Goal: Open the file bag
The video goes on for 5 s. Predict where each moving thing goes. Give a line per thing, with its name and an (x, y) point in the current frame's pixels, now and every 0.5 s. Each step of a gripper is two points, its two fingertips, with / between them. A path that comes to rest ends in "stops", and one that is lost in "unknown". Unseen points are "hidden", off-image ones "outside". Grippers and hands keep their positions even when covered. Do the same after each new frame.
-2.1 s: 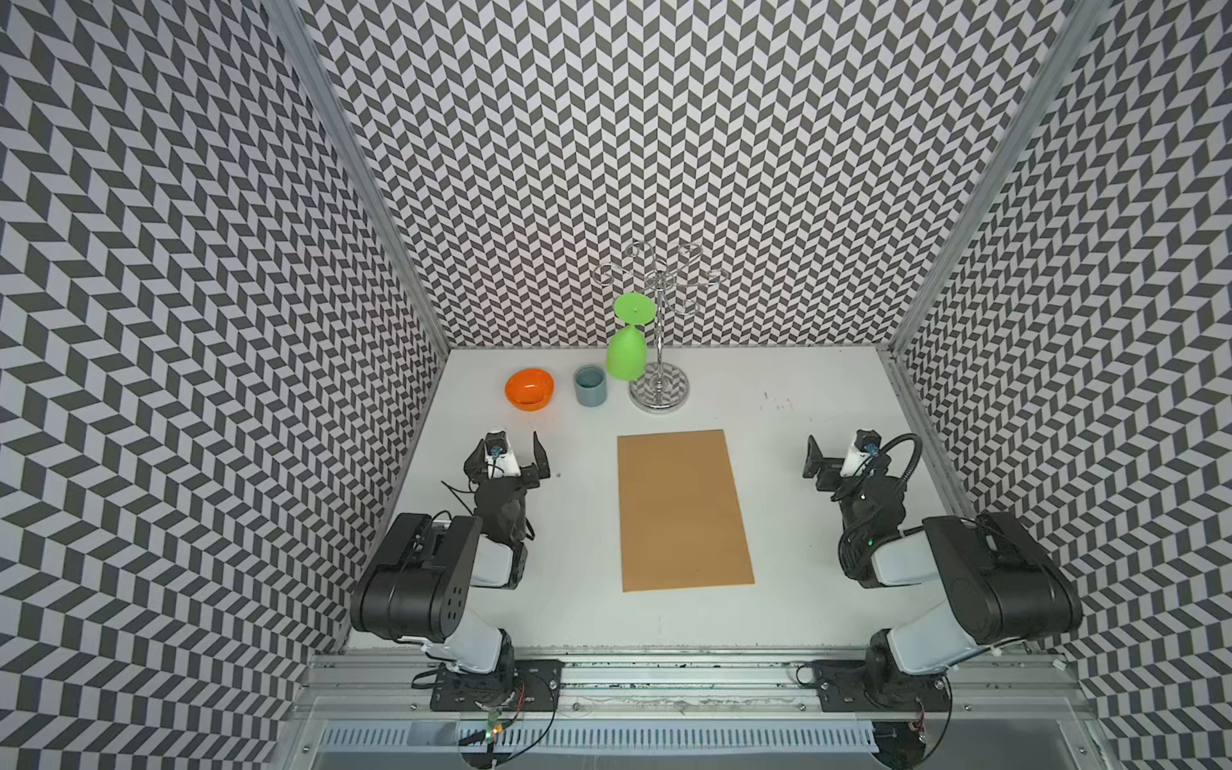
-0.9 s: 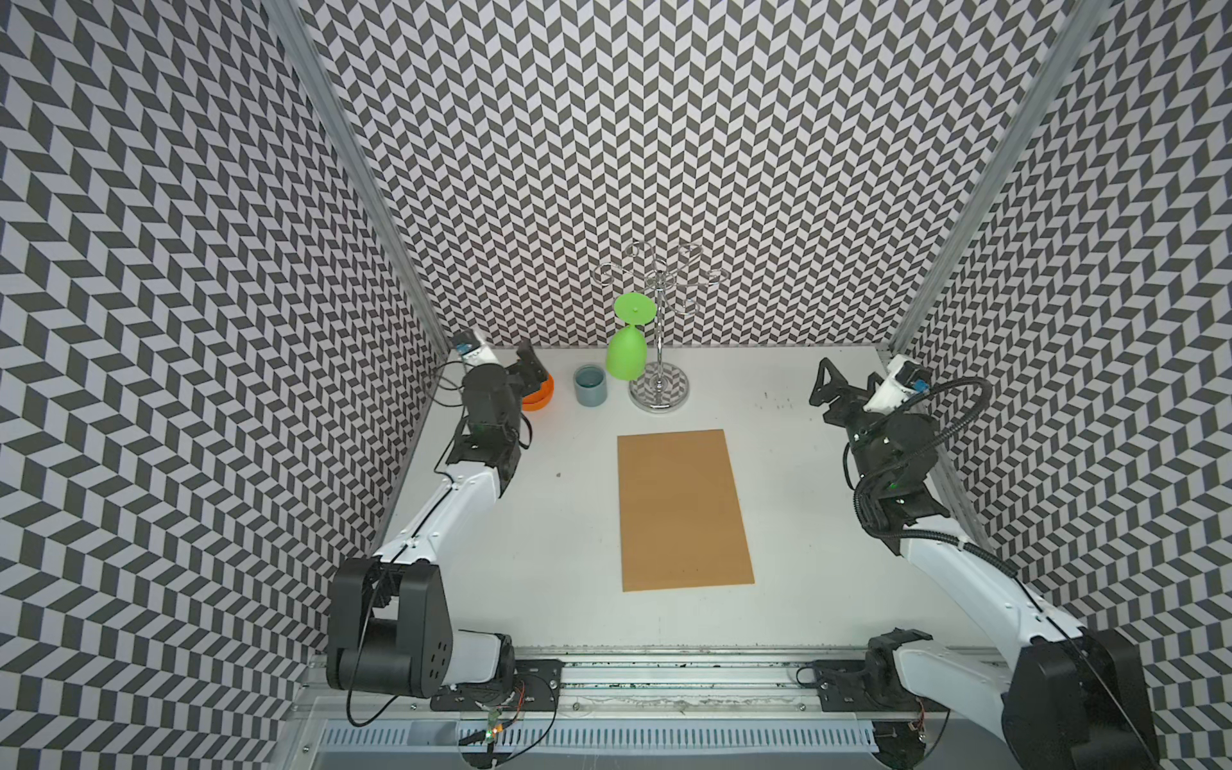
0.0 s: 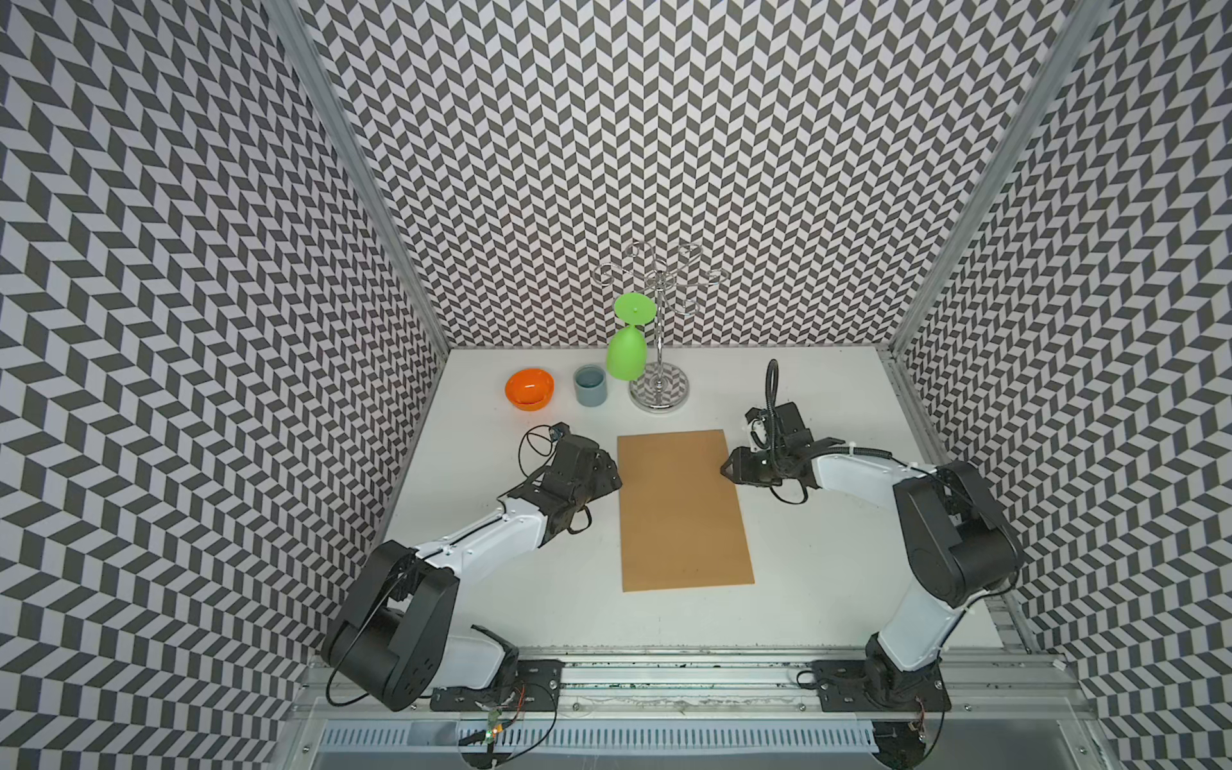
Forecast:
brown paper file bag: (680, 508) (679, 509) (675, 512) (672, 514) (672, 514) (672, 514) (672, 511) (674, 504) (622, 459) (581, 455) (572, 487)
robot's left gripper: (581, 479)/(615, 465) (587, 488)/(618, 474) (587, 489)/(618, 475) (587, 481)/(618, 466) (595, 495)/(619, 483) (606, 505)/(623, 495) (614, 505)/(615, 504) (615, 485)/(616, 484) (601, 406)/(602, 406) (666, 476)/(667, 476) (674, 425)/(713, 430)
robot's right gripper: (721, 470)/(735, 472) (719, 475)/(735, 477) (724, 481)/(725, 481) (724, 457)/(726, 457) (717, 478)/(733, 480) (717, 481)/(725, 482) (716, 480)/(724, 481) (721, 477)/(741, 481) (728, 456)/(750, 461) (749, 436)/(773, 444) (754, 440)/(780, 448)

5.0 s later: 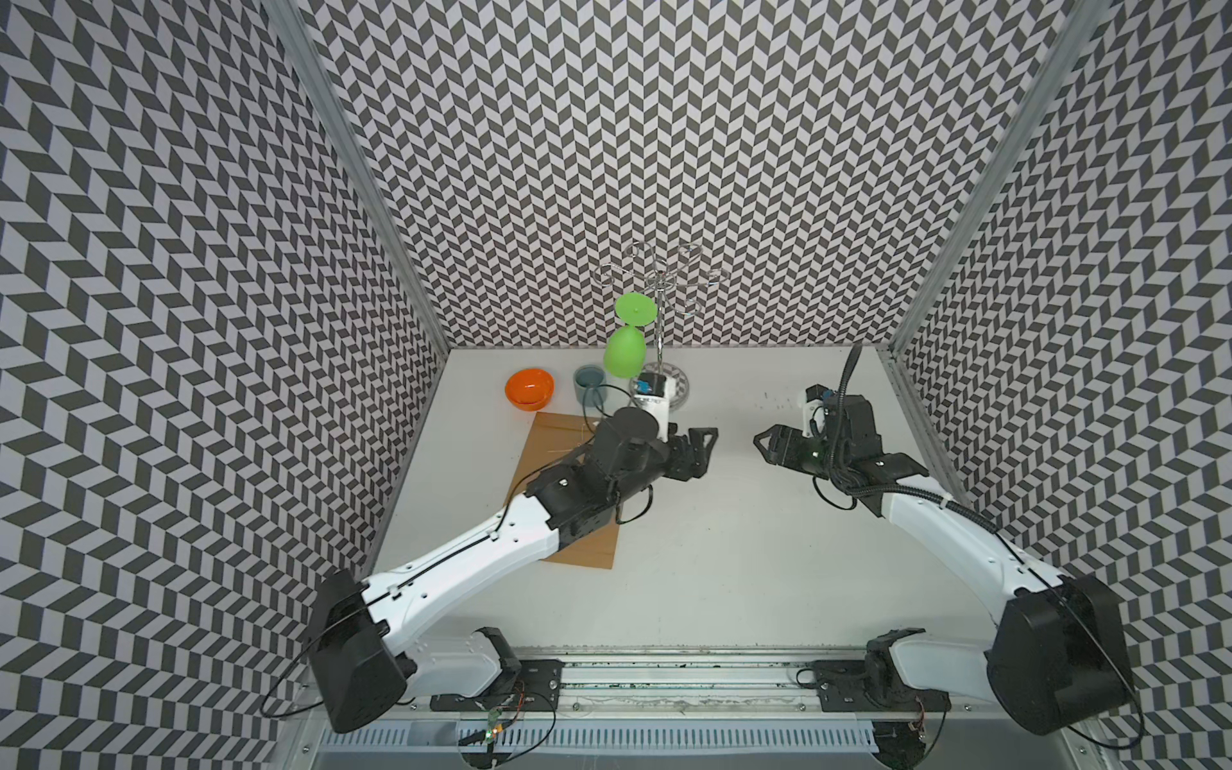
brown paper file bag: (572, 487) (568, 487) (602, 500) (613, 511) (608, 508) (605, 506) (603, 506) (604, 506) (609, 505) (609, 503) (646, 460)
robot's left gripper: (674, 425)/(713, 430) (585, 486)/(595, 480) (635, 514)/(645, 509) (590, 466)/(606, 454) (580, 507)/(589, 501) (588, 510)/(605, 499) (581, 477)/(605, 462) (560, 499)/(560, 499) (575, 500)/(576, 500) (575, 505)/(585, 498) (554, 432)/(579, 410)
robot's right gripper: (754, 440)/(780, 448) (725, 453)/(751, 458) (698, 477)/(718, 481) (668, 501)/(683, 505) (665, 493)/(667, 494) (661, 482)/(663, 482) (679, 458)/(681, 458) (666, 479)/(688, 483) (653, 480)/(669, 483) (659, 483)/(661, 483) (688, 431)/(689, 431)

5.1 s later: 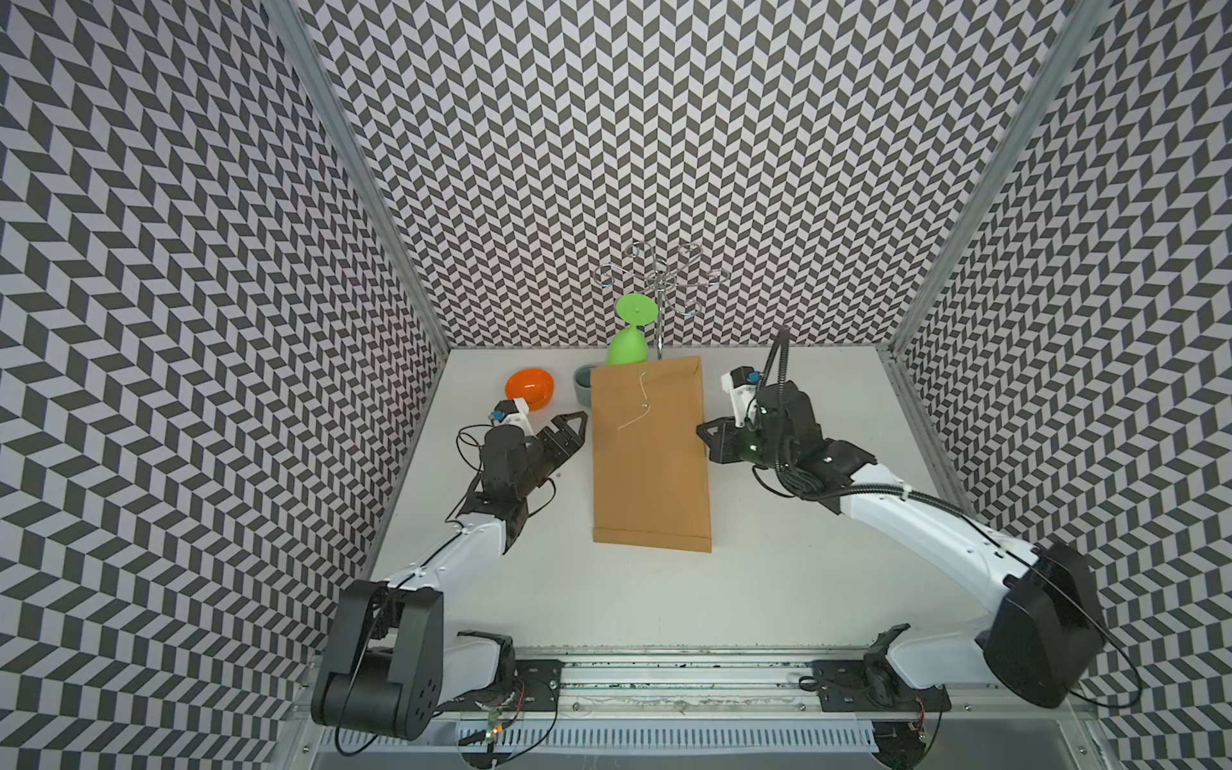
brown paper file bag: (651, 454) (691, 442) (688, 440) (690, 435) (686, 437) (686, 452) (697, 474) (700, 485) (703, 484) (702, 479) (703, 473)
robot's left gripper: (564, 435)/(586, 414) (615, 426)/(620, 420) (631, 419)/(635, 421) (653, 398)/(653, 408) (642, 404)/(642, 405) (640, 441)/(640, 441) (665, 462)/(667, 463) (671, 470)/(672, 471) (686, 487)/(687, 488) stops
robot's right gripper: (699, 428)/(700, 428) (731, 423)/(732, 422) (734, 426)/(735, 426) (740, 422)/(741, 422) (746, 413)/(747, 413) (761, 418)/(792, 421) (722, 488)/(739, 485) (711, 485)/(719, 480) (697, 489)/(706, 485) (699, 484)/(709, 481) (704, 480)/(706, 478)

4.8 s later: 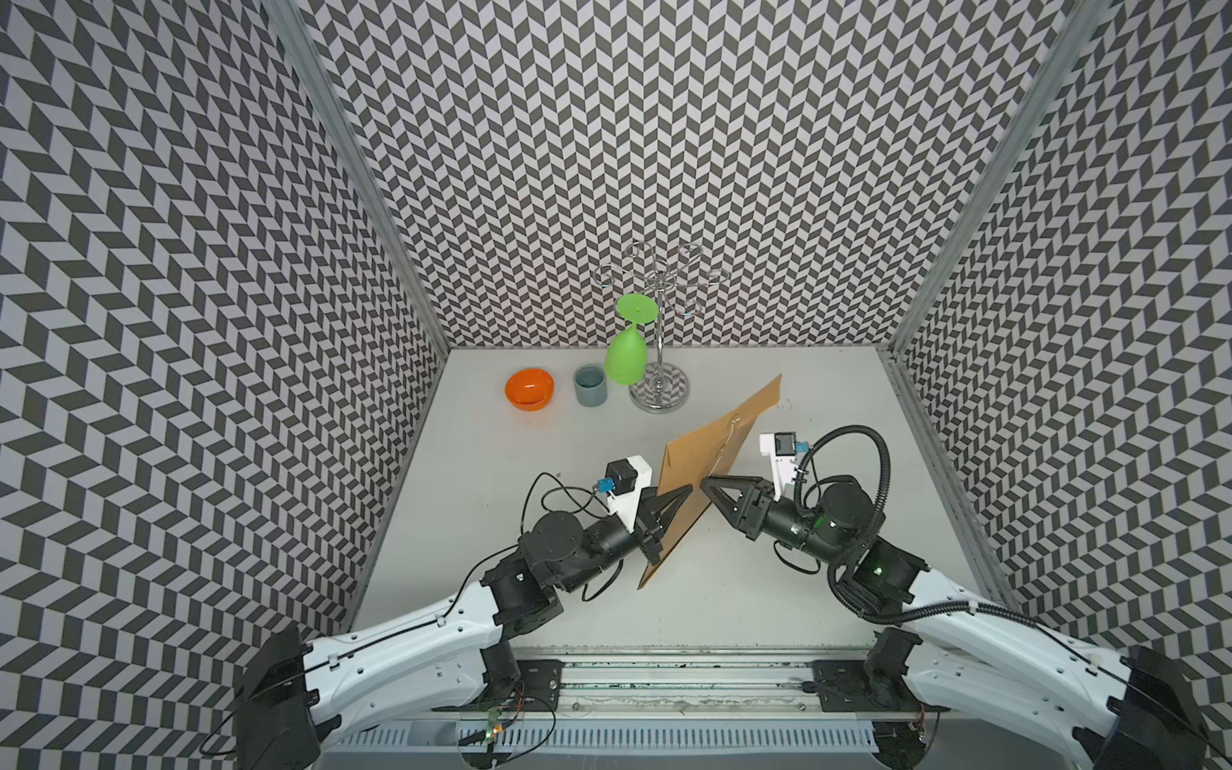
robot's right gripper: (702, 482)/(707, 480) (708, 478)/(709, 477) (747, 463)/(749, 463) (755, 433)/(756, 433) (747, 417)/(749, 416) (732, 437)/(733, 436) (732, 466)/(736, 463) (710, 464)/(737, 451) (723, 451)/(728, 449) (727, 452)/(728, 451) (704, 456)/(706, 455)

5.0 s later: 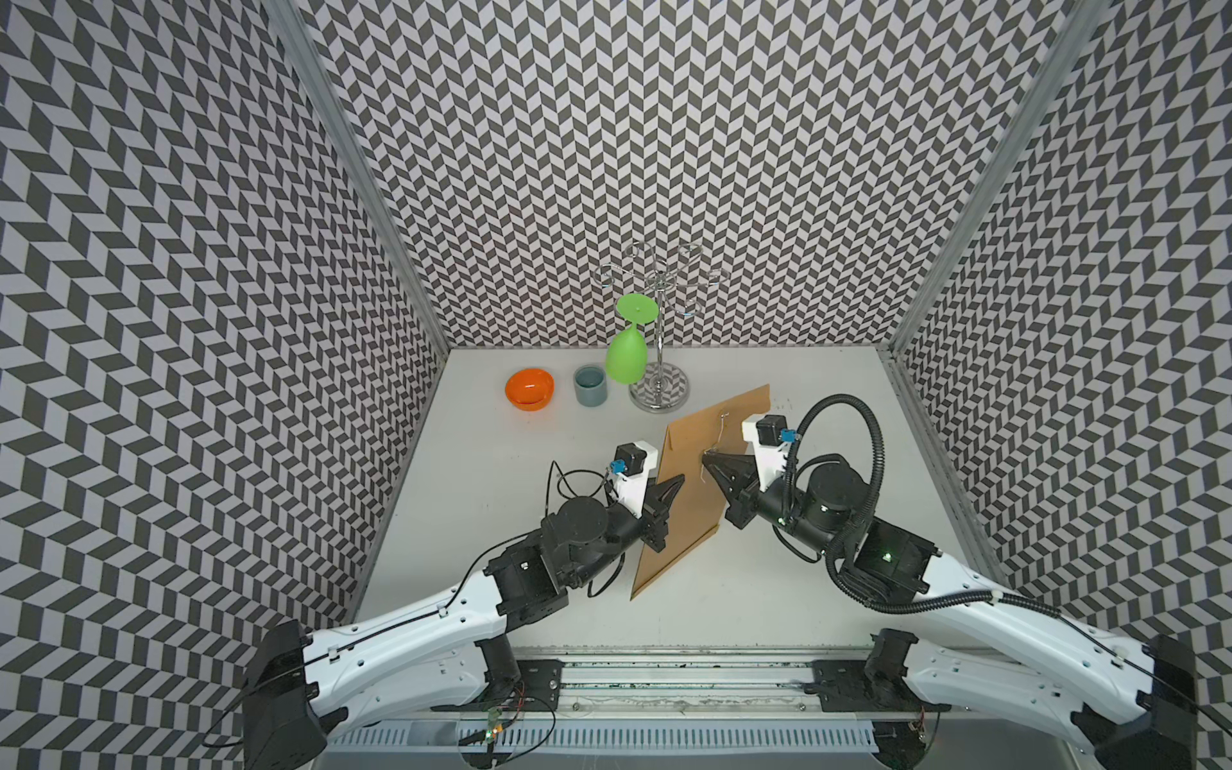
robot's left gripper: (681, 475)/(682, 476) (677, 470)/(679, 471) (676, 471)/(677, 472) (671, 476)/(673, 477) (670, 480)/(672, 481) (672, 481)/(674, 482) (673, 480)/(675, 481) (683, 479)/(685, 480) (708, 495)/(710, 497) (708, 492)/(710, 494) (697, 479)/(699, 480)
robot's right gripper: (702, 459)/(704, 458) (700, 488)/(701, 487) (715, 477)/(717, 476) (729, 453)/(731, 453) (739, 429)/(741, 429) (735, 411)/(737, 410) (732, 410)/(734, 409) (719, 481)/(760, 461) (719, 465)/(749, 452) (735, 455)/(739, 453) (754, 452)/(756, 451)

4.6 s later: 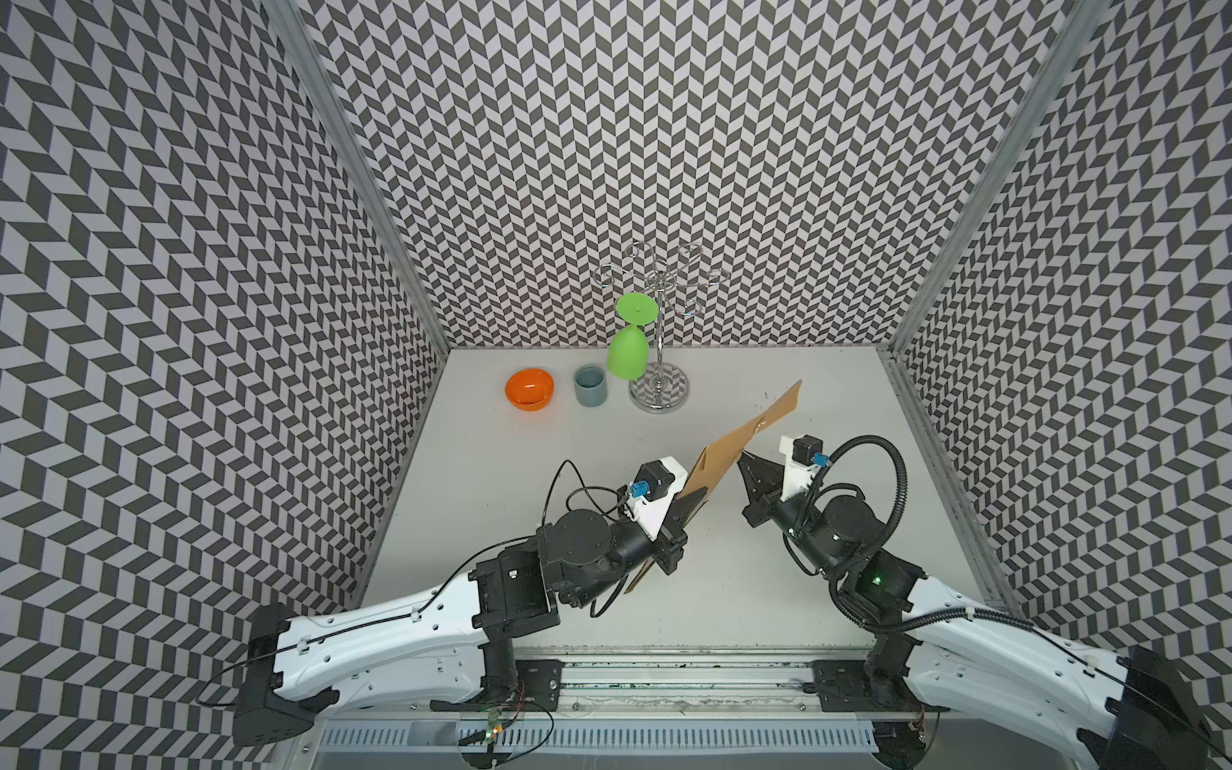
brown paper file bag: (710, 483) (709, 487) (707, 490) (701, 485) (695, 478) (691, 474) (689, 479) (683, 487) (674, 492) (676, 494) (680, 508)
robot's left gripper: (704, 487)/(706, 489) (698, 484)/(700, 485) (700, 493)/(702, 494) (702, 495)/(704, 496) (699, 486)/(701, 487) (685, 471)/(686, 472) (674, 468)/(675, 469) (661, 478)/(662, 478) stops
robot's right gripper: (738, 454)/(739, 453) (757, 452)/(759, 451) (759, 418)/(761, 418) (741, 422)/(743, 421) (722, 452)/(723, 451) (714, 498)/(716, 497) (746, 478)/(748, 478) (775, 450)/(777, 450) (768, 446)/(770, 446) (762, 442)/(764, 442) (755, 450)/(756, 450)

